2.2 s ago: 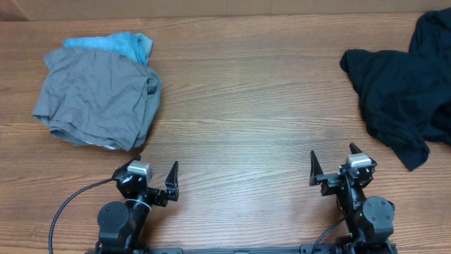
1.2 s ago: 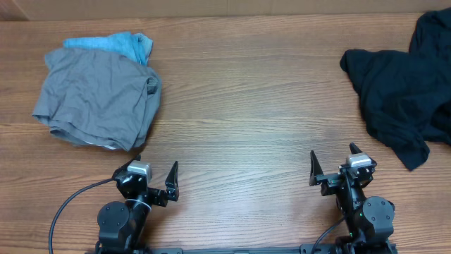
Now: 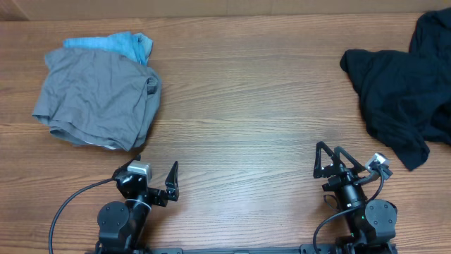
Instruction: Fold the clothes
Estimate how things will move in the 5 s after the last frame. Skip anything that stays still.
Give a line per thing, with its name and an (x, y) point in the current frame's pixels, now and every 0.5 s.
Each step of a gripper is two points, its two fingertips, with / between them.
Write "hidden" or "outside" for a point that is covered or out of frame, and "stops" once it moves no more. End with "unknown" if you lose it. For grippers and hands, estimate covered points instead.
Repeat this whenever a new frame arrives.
black shorts: (402, 99) (402, 99) (402, 99) (400, 100) (380, 92) (338, 66) (340, 43) (342, 41) (217, 123) stops
robot's right gripper: (319, 145)/(337, 149) (332, 95)/(364, 106) (368, 84)/(403, 100) (389, 107)/(419, 124) (388, 117)/(388, 117) outside (387, 1)/(387, 1) (259, 20)/(286, 13) (303, 31)/(345, 37) (267, 59)/(296, 57) (247, 80)/(268, 77)

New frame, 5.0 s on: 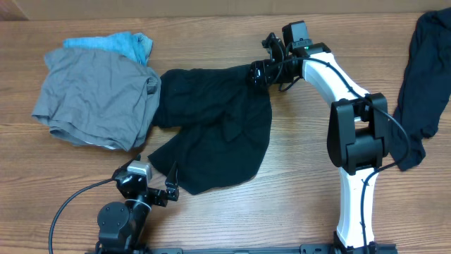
black shorts: (217, 123) (272, 88) (327, 53) (322, 61) (285, 90) (286, 90) (286, 91) (288, 93) (292, 101) (293, 104) (293, 104)
robot's left gripper: (140, 157)/(176, 163) (140, 157)/(176, 163) (140, 157)/(176, 163) (140, 157)/(176, 163) (140, 157)/(176, 163) (140, 157)/(176, 163) (140, 157)/(176, 163) (140, 157)/(176, 163) (140, 157)/(176, 163) (140, 157)/(176, 163) (154, 154)/(186, 164)
robot's right gripper: (247, 80)/(268, 77) (252, 79)/(252, 79) outside (225, 17)/outside outside (328, 98)/(329, 98) (317, 143)/(318, 144) (318, 162)/(318, 162) (327, 187)/(327, 187) (341, 138)/(341, 138) (342, 155)/(342, 155)

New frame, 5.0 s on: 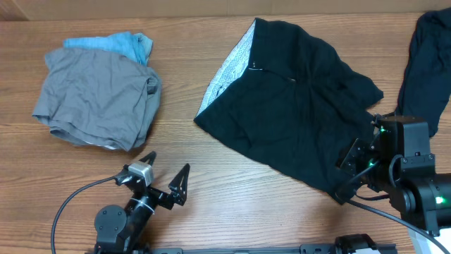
black shorts: (293, 104) (293, 104) (293, 104) (293, 105) (292, 106) (292, 107) (292, 107) (288, 113) (284, 117) stops
robot's left gripper: (154, 154)/(186, 164) (160, 126)/(195, 130) (229, 115)/(234, 118) (220, 119)/(220, 119) (210, 129)/(210, 129) (202, 136)/(202, 136) (216, 119)/(216, 119) (204, 143)/(204, 143) (199, 159)/(199, 159) (204, 150)/(204, 150) (206, 150)/(206, 150)
robot's right gripper: (342, 155)/(342, 155) (341, 154)/(341, 154) (343, 155)/(343, 155) (344, 156)/(344, 156) (342, 155)/(342, 155) (341, 148)/(341, 148) (341, 148)/(341, 148) (348, 141)/(348, 141) (365, 110)/(367, 111) (357, 99)/(370, 110) (356, 85)/(357, 87)

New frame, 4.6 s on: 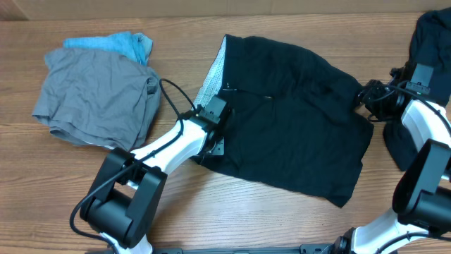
black shorts: (283, 118) (285, 116) (290, 116) (293, 117) (290, 118) (290, 118) (285, 117) (269, 111) (261, 107) stops
robot's left gripper: (205, 150)/(205, 150) (205, 151)/(206, 151) (204, 154)/(205, 154) (201, 154)/(201, 154) (238, 57)/(238, 57) (258, 55)/(258, 55) (251, 69)/(251, 69) (203, 68)/(203, 68) (203, 65)/(203, 65) (187, 83)/(188, 83) (177, 144)/(178, 144)
robot's right gripper: (357, 93)/(370, 104) (359, 77)/(359, 77) (395, 11)/(405, 17) (380, 64)/(384, 68) (365, 90)/(365, 90) (332, 152)/(332, 152) (328, 170)/(328, 170) (333, 161)/(333, 161) (343, 120)/(343, 120) (349, 128)/(349, 128) (347, 169)/(347, 169)

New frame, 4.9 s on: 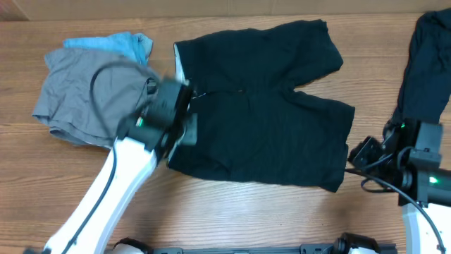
black shorts: (261, 107) (261, 107) (261, 107) (261, 107) (261, 107) (261, 107) (261, 106) (260, 102) (265, 105) (274, 112) (268, 103)
robot's left gripper: (181, 130)/(181, 130) (165, 175)/(196, 171) (169, 164)/(199, 161) (170, 162)/(199, 162) (175, 158)/(194, 160) (185, 159)/(191, 160) (189, 159)/(190, 159) (187, 156)/(187, 156) (183, 150)/(183, 150) (206, 167)/(206, 167) (200, 160)/(200, 160)
robot's right gripper: (351, 157)/(351, 157) (332, 171)/(350, 190) (333, 170)/(350, 190) (338, 170)/(356, 190) (339, 173)/(357, 192) (329, 170)/(346, 185) (325, 179)/(328, 181) (339, 148)/(339, 148) (362, 134)/(362, 134) (387, 113)/(387, 113) (349, 58)/(349, 58)

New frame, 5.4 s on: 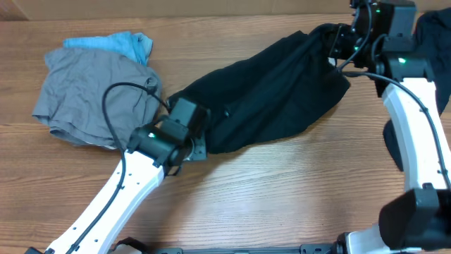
black shorts: (264, 95) (256, 84) (257, 78) (257, 77) (257, 76) (256, 76) (255, 75) (254, 77) stops
robot's left gripper: (190, 147)/(190, 147) (178, 113)/(178, 113) (153, 94)/(185, 92) (156, 86)/(191, 87) (175, 105)/(175, 105) (200, 101)/(200, 101) (189, 95)/(189, 95) (187, 95)/(187, 95) stops
robot's right gripper: (322, 35)/(322, 35) (324, 35)/(324, 35) (325, 28)/(325, 28) (324, 25)/(324, 25) (324, 25)/(324, 25) (324, 28)/(324, 28) (322, 23)/(322, 23) (298, 30)/(313, 36) (331, 31)/(331, 32) (286, 63)/(286, 63) (306, 74)/(306, 74)

